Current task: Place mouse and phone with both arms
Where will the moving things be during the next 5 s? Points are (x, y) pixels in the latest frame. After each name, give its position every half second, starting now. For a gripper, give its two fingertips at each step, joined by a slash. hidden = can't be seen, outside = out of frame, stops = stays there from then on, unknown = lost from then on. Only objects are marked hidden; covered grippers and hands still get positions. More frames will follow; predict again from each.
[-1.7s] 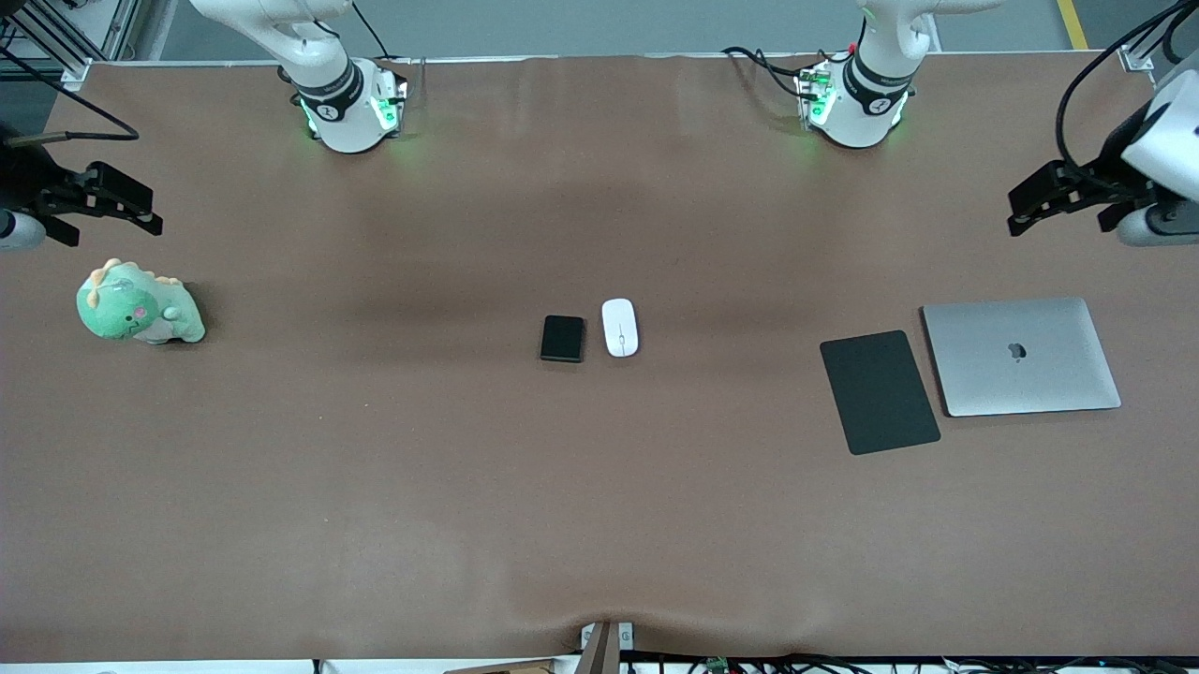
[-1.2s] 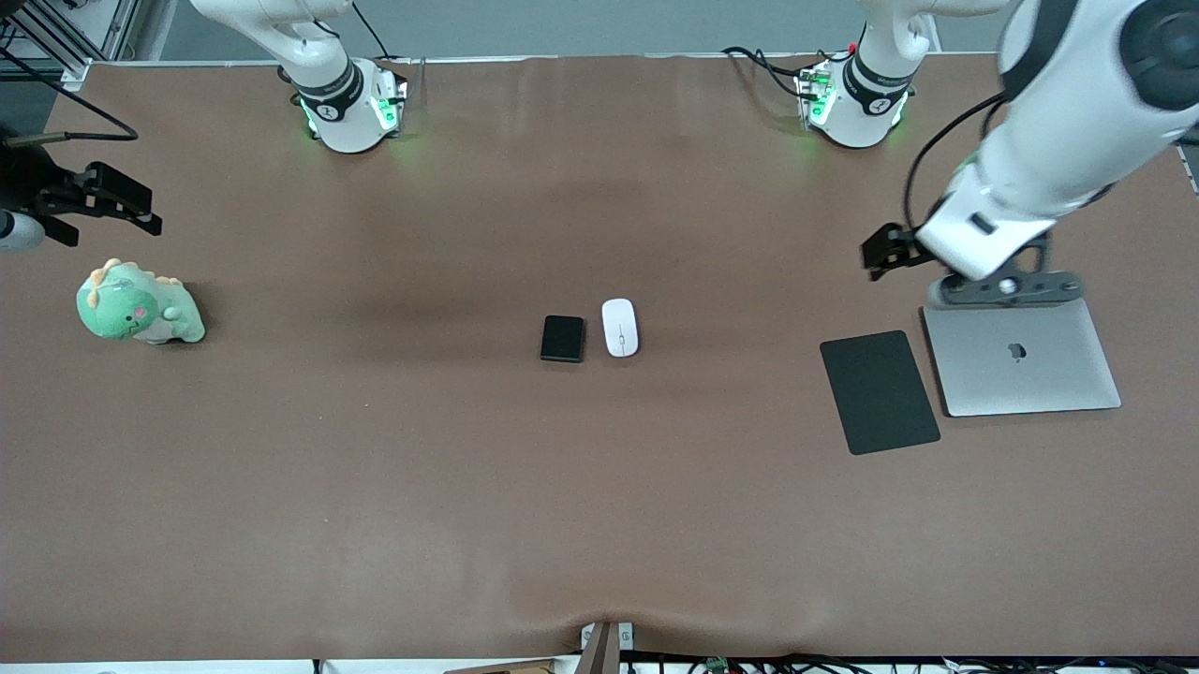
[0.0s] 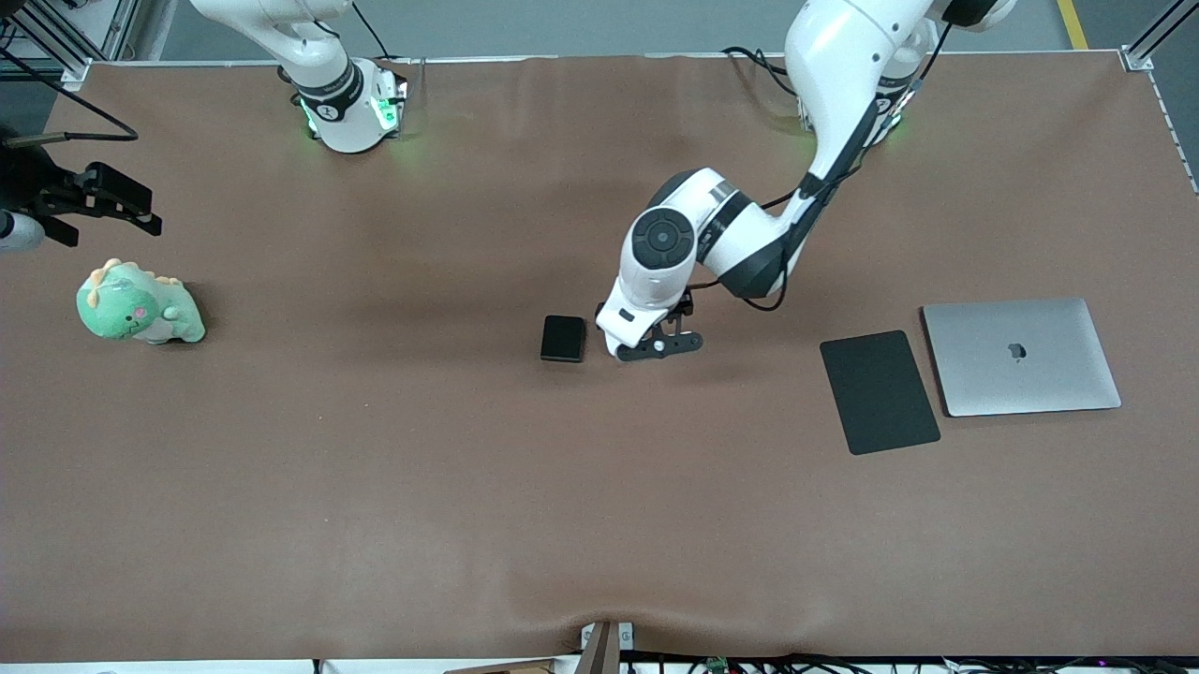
robot's left gripper: (615, 325)/(666, 317) (606, 330)/(653, 321) (597, 328)/(643, 320) (600, 325)/(635, 319) (629, 343)/(660, 339) (752, 379)/(788, 379) (857, 385)/(894, 384) (895, 395)/(930, 394) (872, 403)/(905, 404) stops
robot's right gripper: (82, 240)/(159, 230) (84, 244)/(161, 233) (102, 261)/(176, 250) (144, 287)/(212, 276) (185, 304)/(251, 291) (258, 318)/(320, 309) (342, 328)/(402, 320) (403, 344)/(460, 335) (463, 342)/(516, 335) (517, 348)/(566, 344) (527, 349)/(576, 347)

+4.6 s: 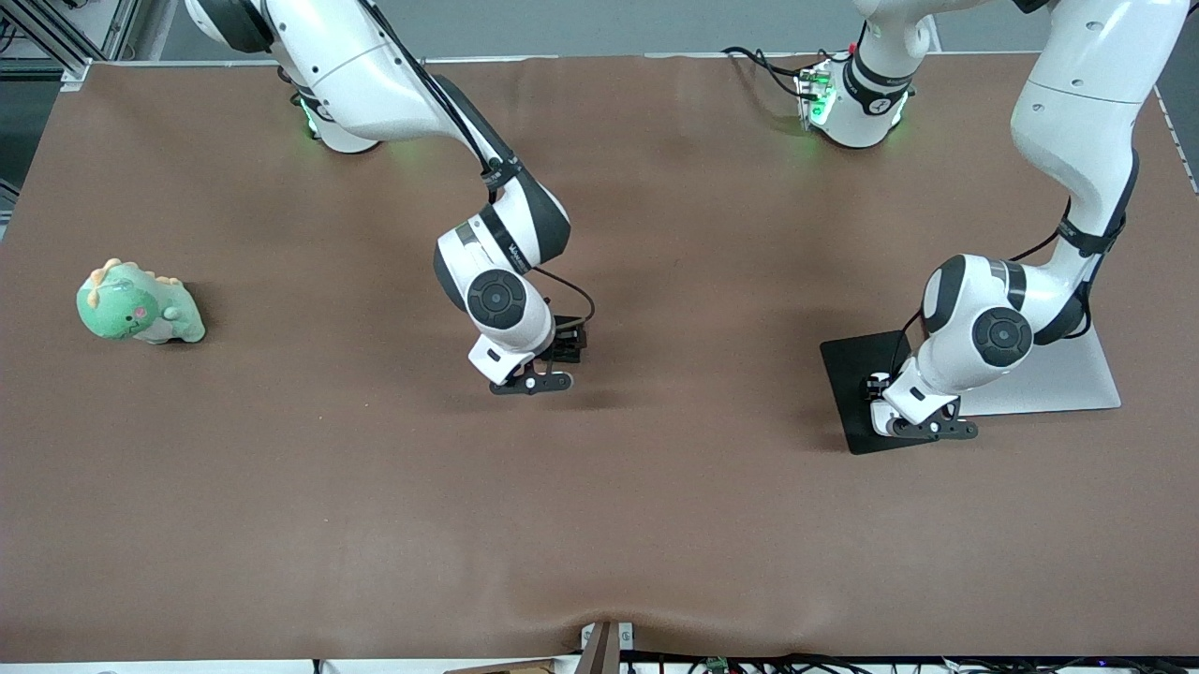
small black phone: (562, 339) (562, 339) (562, 339) (562, 339) (555, 344) (488, 366) (423, 367) (360, 365) (317, 347) (298, 331) (280, 324)
robot's left gripper: (869, 400)/(901, 402) (865, 397)/(906, 399) (891, 393)/(947, 394) (960, 361)/(1031, 356) (1021, 316)/(1105, 306) (1044, 261)/(1133, 249) (1030, 246)/(1116, 236) (1044, 233)/(1131, 221) (1041, 233)/(1127, 222) (1031, 234)/(1117, 224) (1029, 242)/(1114, 232)
robot's right gripper: (521, 349)/(570, 345) (531, 347)/(578, 345) (539, 341)/(586, 341) (549, 342)/(588, 342) (535, 346)/(575, 347) (468, 363)/(510, 372) (393, 371)/(434, 382) (340, 365)/(380, 373) (297, 347)/(336, 353) (281, 332)/(319, 334) (256, 328)/(292, 328)

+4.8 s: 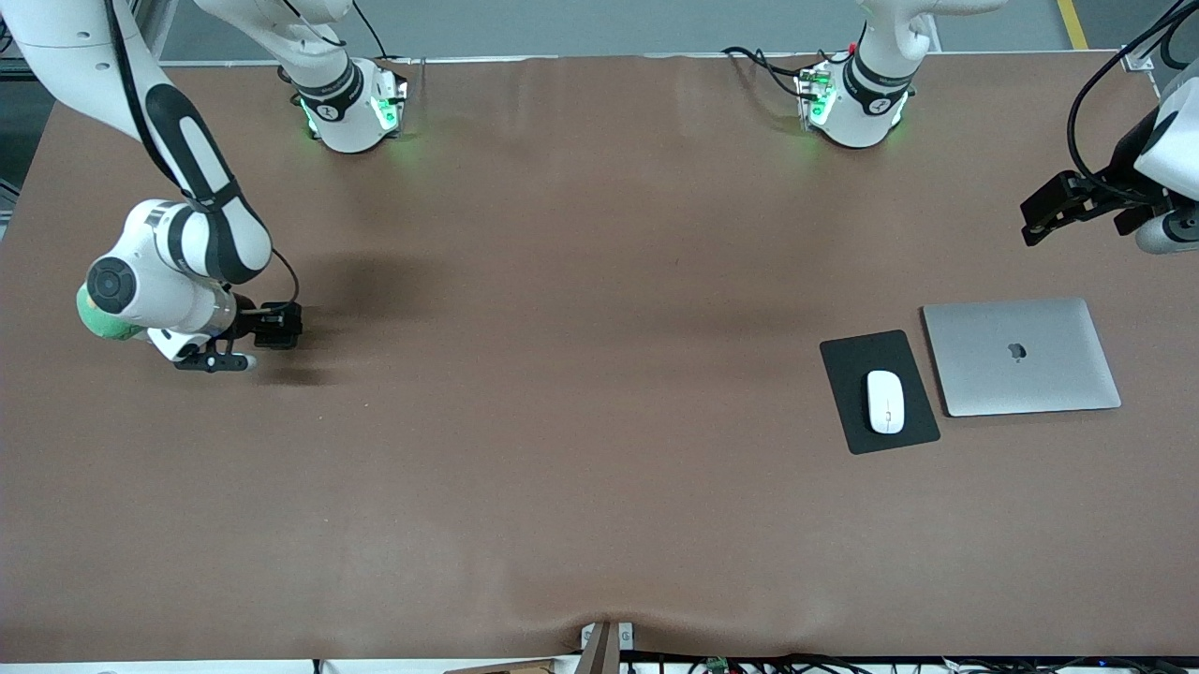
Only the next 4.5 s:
robot's right gripper: (260, 328)/(296, 328) (262, 324)/(298, 324) (250, 321)/(294, 321) (225, 360)/(276, 355) (181, 360)/(242, 347) (136, 348)/(204, 333) (72, 252)/(152, 232) (80, 228)/(158, 211) (75, 227)/(153, 211) (65, 228)/(143, 214)

